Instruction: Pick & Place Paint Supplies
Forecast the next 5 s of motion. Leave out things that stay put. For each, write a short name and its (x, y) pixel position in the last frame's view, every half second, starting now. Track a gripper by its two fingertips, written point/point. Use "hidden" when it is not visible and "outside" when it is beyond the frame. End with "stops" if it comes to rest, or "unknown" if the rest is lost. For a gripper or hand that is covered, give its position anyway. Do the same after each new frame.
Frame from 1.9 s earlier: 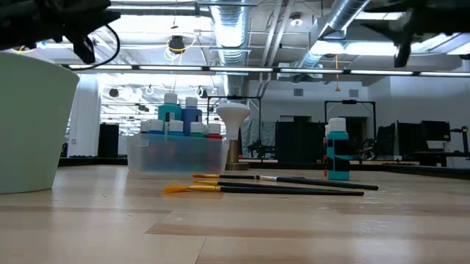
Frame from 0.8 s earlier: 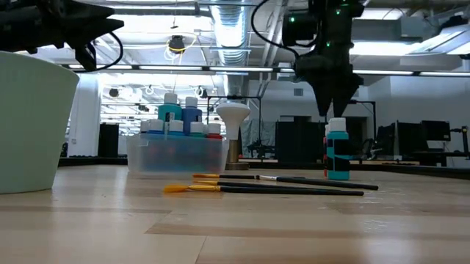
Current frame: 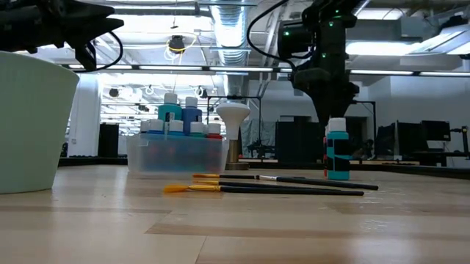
red paint bottle with black tape: (332, 151) (332, 151) hidden hidden (197, 73) (192, 110) (190, 133) (185, 144) stops
robot's left gripper: (116, 13)/(116, 13) (116, 13)/(116, 13) (116, 12)/(116, 12) (116, 11)/(116, 11) (116, 12)/(116, 12) (118, 15)/(118, 15) (120, 19)/(120, 18) (121, 19)/(121, 19) (121, 19)/(121, 18) (122, 22)/(122, 21) (124, 26)/(124, 25)
robot's right gripper: (322, 128)/(334, 128) (327, 136)/(338, 137) (332, 136)/(336, 136) (284, 84)/(289, 88) (214, 56)/(220, 61) (195, 97)/(202, 101) (192, 114)/(199, 117) (183, 112)/(198, 118) (249, 69)/(260, 75) (321, 78)/(334, 81) (327, 121)/(344, 123)

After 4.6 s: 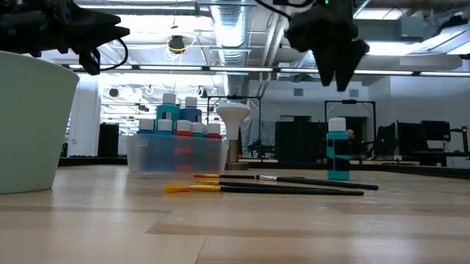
teal paint bottle with black tape: (338, 150) (338, 150) (338, 150) (325, 141) (236, 76) (167, 88) (168, 122) (159, 138) (162, 145) (167, 146) (167, 146)
robot's left gripper: (122, 22)/(122, 22) (124, 25)/(124, 25) (124, 25)/(124, 25) (124, 25)/(124, 25) (124, 23)/(124, 23) (126, 28)/(126, 28) stops
robot's right gripper: (324, 88)/(339, 92) (320, 121)/(337, 125) (329, 131)/(342, 133) (328, 130)/(335, 132) (241, 59)/(248, 65) (173, 69)/(181, 75) (172, 99)/(180, 102) (179, 105)/(190, 109) (178, 88)/(189, 93) outside outside

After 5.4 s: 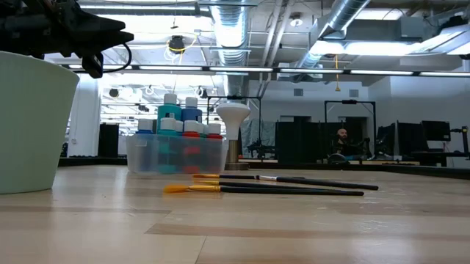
robot's left gripper: (127, 28)/(127, 28) (128, 28)/(128, 28) (129, 30)/(129, 29) (129, 31)/(129, 31) (129, 30)/(129, 30) (128, 26)/(128, 25) outside outside (111, 19)/(111, 19) stops
robot's right gripper: outside outside (382, 5)/(378, 12) (373, 31)/(369, 38) (371, 39)/(367, 46) (371, 39)/(367, 46) (371, 39)/(367, 46) (370, 41)/(367, 48) (370, 41)/(367, 48) (370, 41)/(367, 48) (371, 36)/(368, 43)

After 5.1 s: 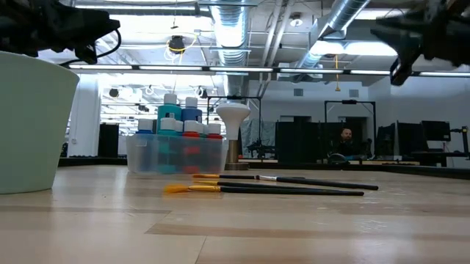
thin paintbrush with gold ferrule: (249, 177) (249, 177) (249, 177) (249, 177) (249, 177) (249, 177) (251, 177) (239, 112) (183, 72) (117, 43) (50, 15)
robot's right gripper: (374, 24)/(370, 32) outside/(377, 1) (299, 10)/(301, 22) (205, 64)/(212, 77) (188, 153)/(196, 156) (193, 182)/(200, 179) (208, 185)/(208, 185) (190, 122)/(190, 122) outside outside outside

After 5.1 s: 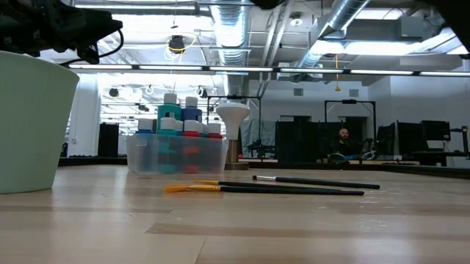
thin paintbrush with gold ferrule: (37, 9) (41, 43) (44, 57) hidden hidden hidden hidden hidden hidden hidden hidden
black paintbrush with silver ferrule: (316, 182) (316, 182) (316, 182) (316, 182) (316, 182) (316, 182) (316, 182) (316, 182) (316, 182) (282, 172) hidden
robot's left gripper: (114, 19)/(114, 19) (114, 20)/(114, 20) (115, 21)/(115, 21) (114, 19)/(114, 19) (114, 18)/(114, 18) (115, 18)/(115, 18) (116, 20)/(116, 20) (118, 25)/(118, 25) stops
robot's right gripper: outside outside outside outside outside (261, 70)/(270, 76) (245, 161)/(255, 161) (248, 181)/(258, 178) (257, 182)/(259, 182) (227, 163)/(227, 163) outside

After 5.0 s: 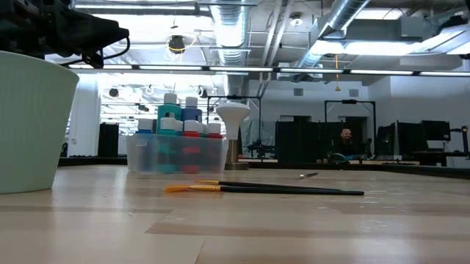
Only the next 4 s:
small paintbrush with silver ferrule: (309, 175) (309, 175) (309, 175) (309, 175) (309, 175) (309, 175) (309, 175) (309, 175) (337, 177)
robot's right gripper: outside outside outside (48, 6)/(52, 9) outside (282, 61)/(273, 66) (306, 149)/(291, 149) (308, 181)/(293, 178) (304, 185)/(304, 185)

